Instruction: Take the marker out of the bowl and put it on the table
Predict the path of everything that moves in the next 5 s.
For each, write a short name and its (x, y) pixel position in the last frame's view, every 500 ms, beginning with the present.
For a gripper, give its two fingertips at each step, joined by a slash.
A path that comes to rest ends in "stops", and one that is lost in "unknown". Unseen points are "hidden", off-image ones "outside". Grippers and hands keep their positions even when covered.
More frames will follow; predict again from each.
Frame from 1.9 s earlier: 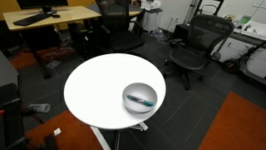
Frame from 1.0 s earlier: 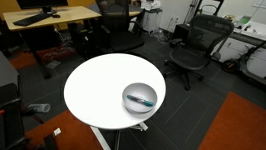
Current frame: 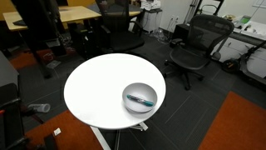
gripper: (64, 54)/(62, 34) (90, 61)/(92, 42) (108, 71)/(111, 52) (123, 79)/(126, 61) (129, 89)/(131, 72) (132, 94)/(135, 78) (137, 100)/(138, 84) (138, 105)/(139, 90) (139, 108)/(141, 93) (140, 109)/(141, 95) (141, 108)/(142, 98)

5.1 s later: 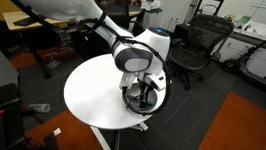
teal marker: (140, 100) (140, 101) (144, 97) (145, 84) (130, 78) (113, 74) (104, 82) (101, 91) (98, 99) (97, 105) (98, 105)
gripper: (142, 108)/(142, 99) (142, 105)/(142, 102) (146, 100)/(146, 97) (148, 87)/(148, 84) (135, 77)/(135, 74) (117, 76)/(118, 74) (107, 84)/(107, 82) (105, 93)/(106, 90) (102, 102)/(103, 99) (100, 108)/(101, 105) (99, 112)/(103, 102)

